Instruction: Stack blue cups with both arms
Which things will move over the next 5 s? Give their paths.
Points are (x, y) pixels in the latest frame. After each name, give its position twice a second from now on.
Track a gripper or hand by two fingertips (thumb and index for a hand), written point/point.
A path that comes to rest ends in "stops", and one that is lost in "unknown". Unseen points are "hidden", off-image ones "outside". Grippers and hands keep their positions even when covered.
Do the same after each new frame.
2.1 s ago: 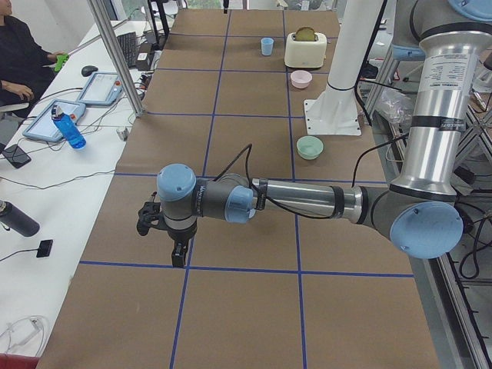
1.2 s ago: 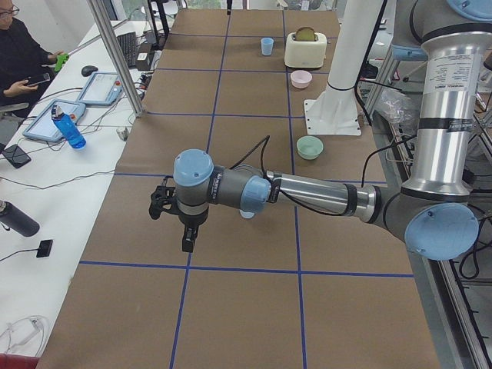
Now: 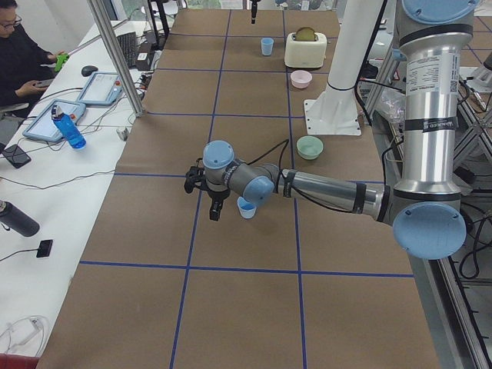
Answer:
light blue cup: (247, 208) (247, 208) (247, 208) (247, 208) (247, 208) (246, 206) (246, 203) (241, 174) (234, 137) (229, 116) (229, 114)
robot's left gripper: (216, 218)/(222, 196) (227, 216)/(234, 196) (237, 220)/(243, 200) (240, 222)/(246, 202) (241, 221)/(247, 204) (244, 219)/(246, 213) (244, 211)/(244, 210) (239, 178)/(239, 177) (229, 140)/(229, 139) (227, 120)/(227, 119) (228, 118)/(228, 118)
robot's right gripper: (253, 25)/(254, 19) (254, 26)/(254, 21) (254, 26)/(254, 21) (254, 26)/(255, 21) (254, 26)/(254, 21) (254, 26)/(255, 21) (254, 26)/(255, 21) (255, 30)/(256, 25) (258, 34)/(259, 29) (263, 39)/(263, 34) (265, 41)/(265, 36)

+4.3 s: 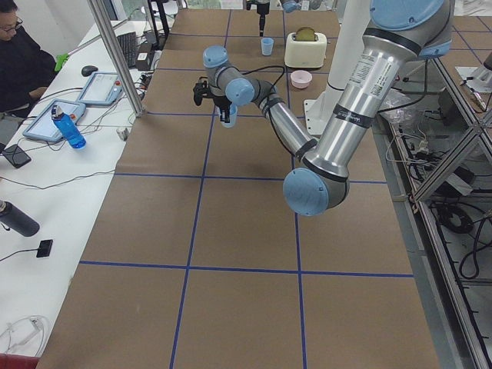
light blue cup: (229, 116) (229, 115) (229, 114) (228, 112) (228, 112) (229, 112) (234, 106) (239, 108) (242, 108) stops
light blue cup: (267, 46) (267, 46) (267, 46) (267, 46) (266, 46) (265, 45) (257, 41) (239, 35) (230, 31) (228, 30) (226, 28)
robot's left gripper: (228, 125)/(228, 124) (228, 118)/(228, 118) (228, 119)/(228, 118) (227, 119)/(228, 119) (228, 119)/(228, 119) (228, 119)/(228, 118) (234, 114)/(234, 114) (240, 113)/(240, 113) (245, 115)/(245, 115) stops
robot's right gripper: (261, 36)/(262, 32) (264, 40)/(264, 35) (267, 42)/(267, 36) (269, 42)/(269, 37) (268, 43)/(267, 40) (265, 42)/(265, 42) (259, 38)/(259, 38) (239, 34)/(239, 34) (229, 26)/(229, 26) stops

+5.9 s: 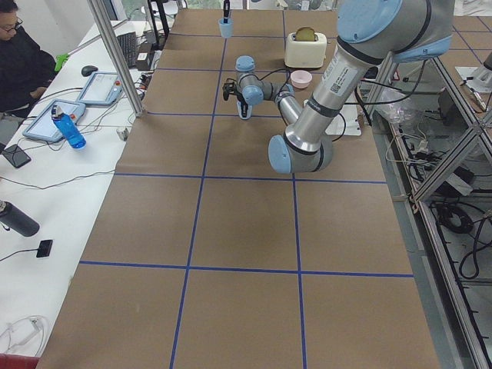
light blue cup: (226, 28) (223, 27) (219, 27) (222, 35) (231, 48) (240, 62) (239, 68) (239, 74) (238, 81) (241, 86) (243, 91)
robot's left gripper: (245, 118)/(245, 114) (245, 116)/(246, 102) (237, 108)/(239, 92) (207, 125)/(212, 107) (174, 158)/(183, 138) (160, 188)/(173, 166) (158, 209)/(173, 186) (161, 228)/(177, 205) (164, 236)/(181, 212) stops
robot's right gripper: (226, 24)/(226, 24) (226, 24)/(226, 24) (219, 21)/(219, 21) (221, 34)/(221, 34) (232, 49)/(233, 49) (242, 58)/(242, 58) (246, 64)/(247, 64) (243, 71)/(244, 71) (240, 77)/(240, 77) (243, 84)/(243, 84) (246, 88)/(246, 88)

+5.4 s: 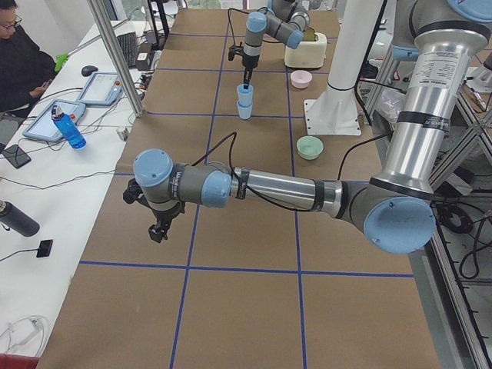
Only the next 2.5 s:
light blue cup: (245, 95) (245, 97) (244, 99) (244, 101) (245, 103) (245, 106)
hand on the left: (45, 87)/(46, 90) (45, 87)/(46, 90) (45, 87)/(46, 90) (40, 85)/(43, 90) (35, 83)/(39, 89) (30, 81)/(35, 89)
robot's right gripper: (246, 90)/(247, 89) (246, 91)/(247, 90) (246, 93)/(246, 92) (243, 96)/(244, 91) (229, 81)/(232, 72) (209, 39)/(212, 32)

